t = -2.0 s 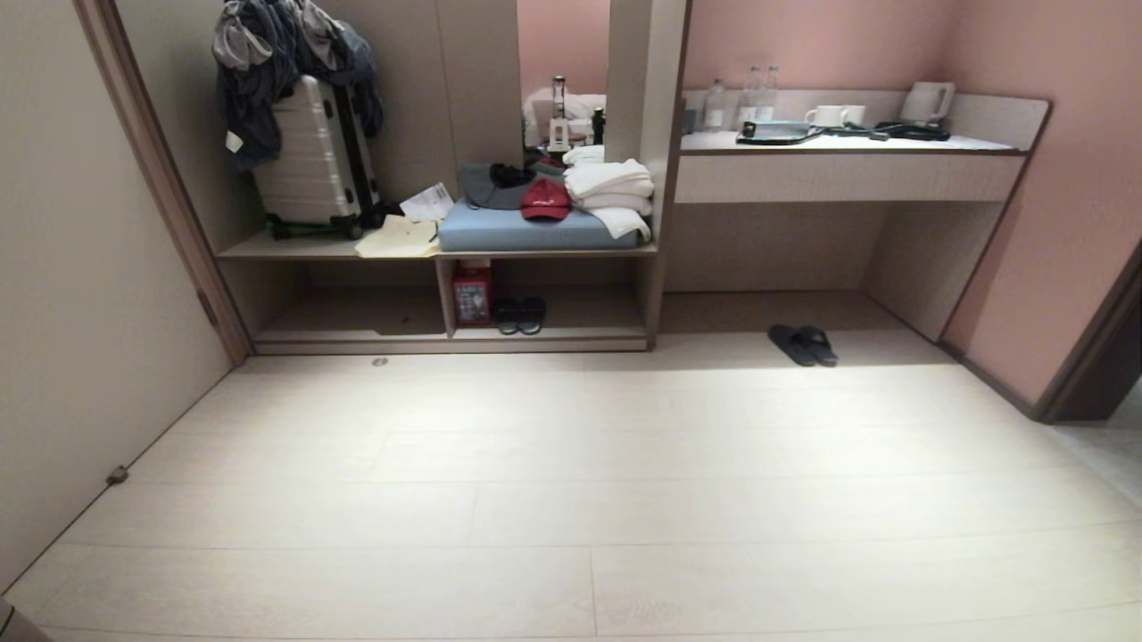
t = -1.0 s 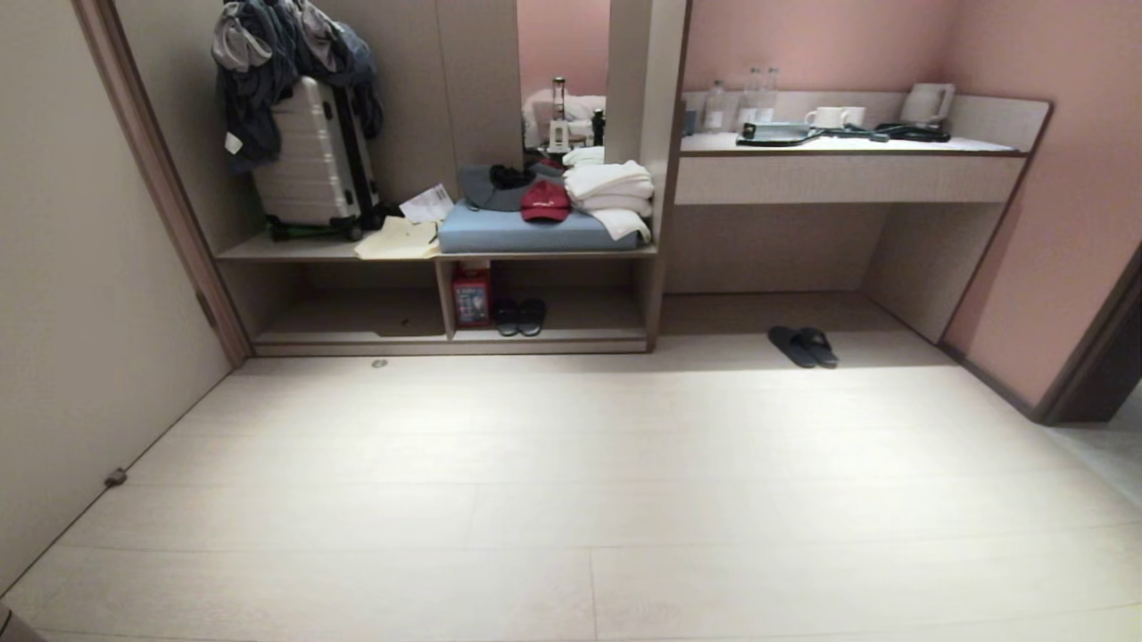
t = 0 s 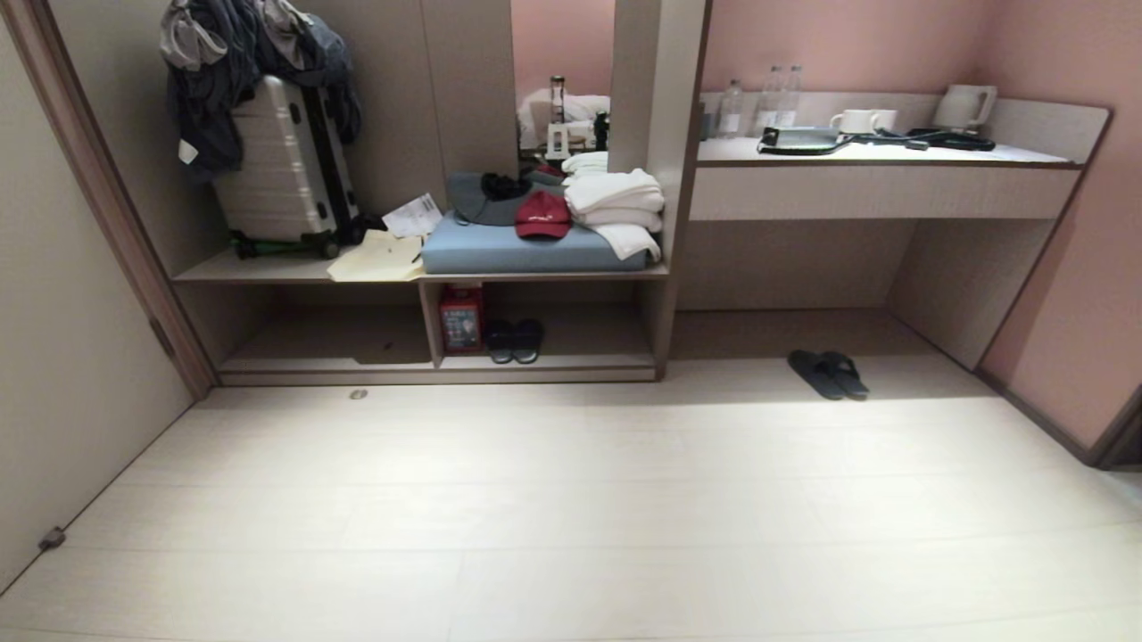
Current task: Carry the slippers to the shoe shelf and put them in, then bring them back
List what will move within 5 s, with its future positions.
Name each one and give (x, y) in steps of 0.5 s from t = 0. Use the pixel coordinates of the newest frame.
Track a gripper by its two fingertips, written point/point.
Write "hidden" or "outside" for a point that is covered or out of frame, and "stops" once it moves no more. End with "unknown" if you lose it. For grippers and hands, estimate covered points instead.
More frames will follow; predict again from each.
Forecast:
dark gray slipper: (816, 374) (830, 391) (845, 407) (861, 429) (880, 453) (903, 480) (928, 508) (955, 542) (956, 544) (933, 547) (897, 552)
dark gray slipper: (842, 374) (859, 391) (876, 409) (895, 430) (915, 453) (940, 480) (967, 508) (996, 542) (996, 544) (975, 546) (940, 552)

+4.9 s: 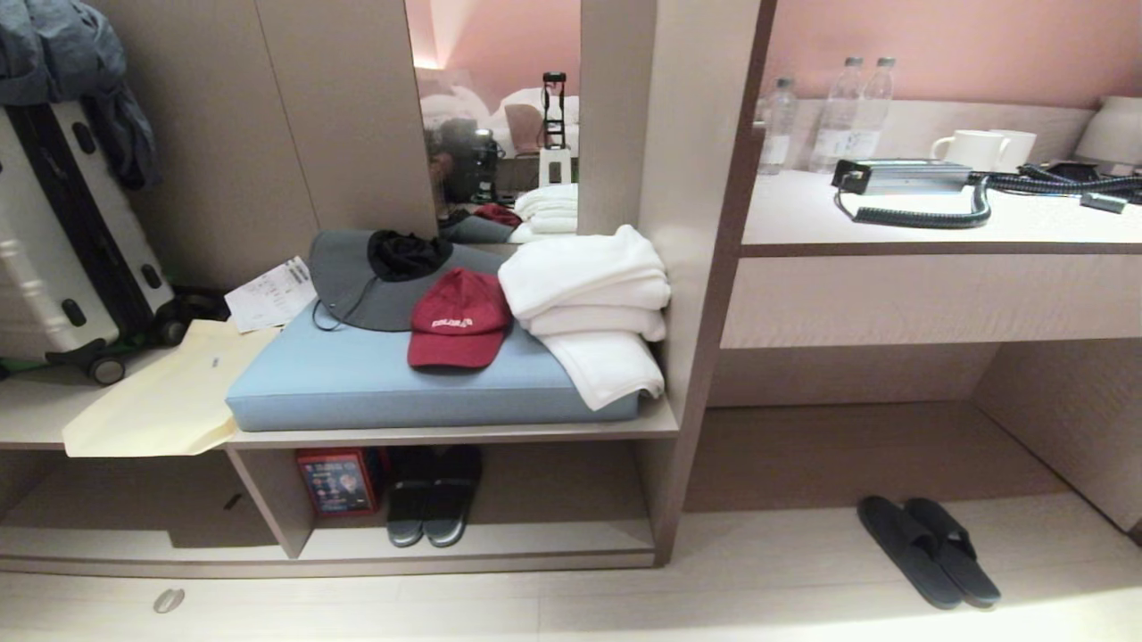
dark gray slipper: (906, 551) (870, 556) (831, 559) (791, 562) (750, 565) (712, 565) (699, 560) (698, 546) (700, 517) (704, 490) (708, 464)
dark gray slipper: (949, 551) (914, 556) (876, 559) (836, 562) (796, 566) (758, 567) (745, 563) (744, 549) (747, 521) (751, 494) (758, 467)

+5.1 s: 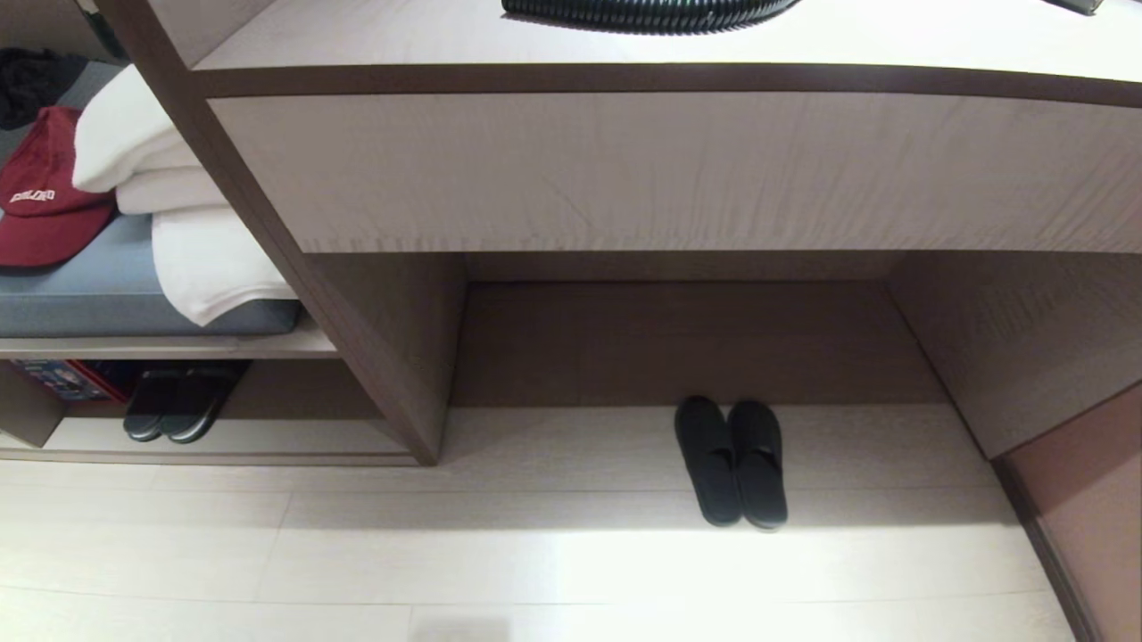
dark gray slipper: (708, 460) (714, 434) (722, 409) (733, 382) (745, 356) (761, 330) (783, 302) (808, 273) (844, 243) (857, 232) (858, 230)
dark gray slipper: (758, 464) (766, 438) (777, 412) (793, 387) (809, 361) (830, 335) (858, 307) (889, 279) (932, 251) (948, 242) (949, 241)

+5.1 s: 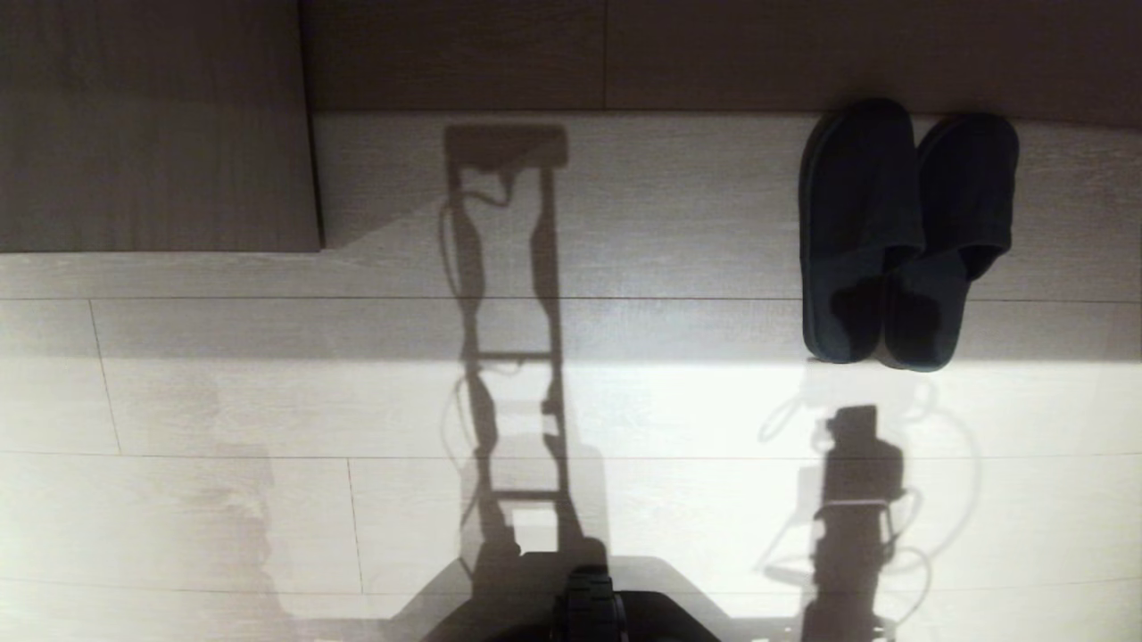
dark gray slipper: (858, 230) (858, 230) (858, 230) (858, 230) (858, 230) (857, 228) (853, 215) (854, 199) (875, 221) (912, 256) (996, 307)
dark gray slipper: (949, 241) (949, 241) (949, 241) (949, 241) (949, 241) (950, 239) (953, 232) (950, 223) (962, 236) (991, 259) (1078, 300)
robot's right gripper: outside (1007, 372)/(1009, 371) (927, 321)/(948, 319) (890, 297)/(961, 289) (873, 257)/(958, 257) (863, 231)/(952, 236) (855, 190)/(944, 197) (866, 182)/(909, 185) (893, 190)/(896, 190) (917, 224)/(921, 224) (1001, 256)/(1005, 256)

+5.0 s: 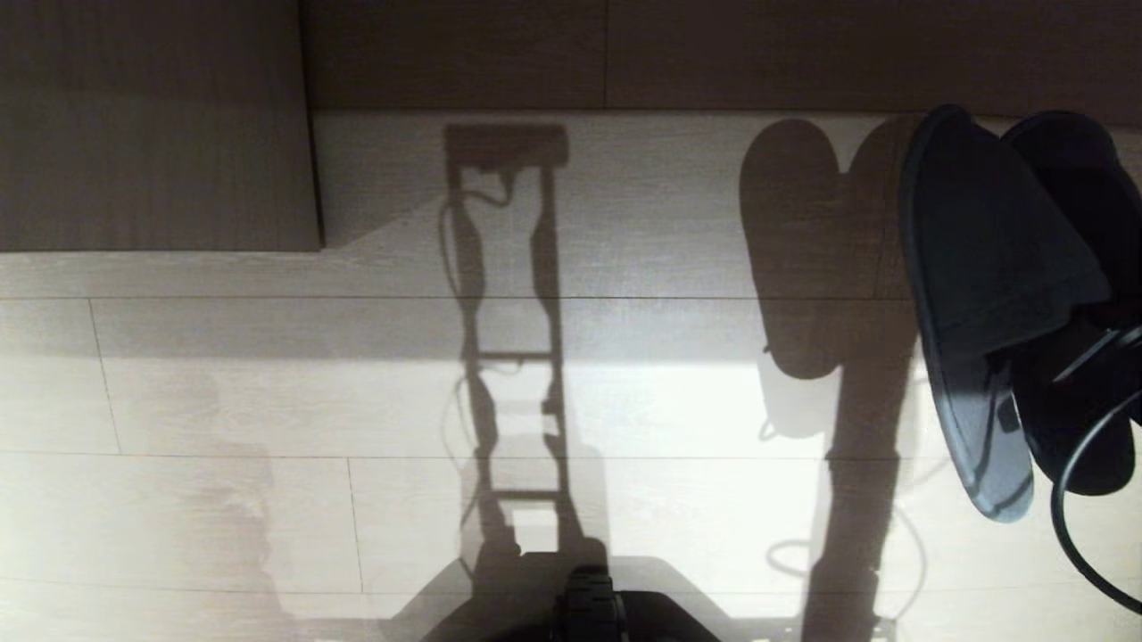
dark gray slipper: (996, 307) hidden hidden hidden (1108, 604) (1087, 621) stops
dark gray slipper: (1078, 300) hidden hidden hidden (1138, 561) (1137, 580) stops
robot's right gripper: (1001, 256)/(1005, 256) (1121, 293)/(1125, 292) outside outside outside outside stops

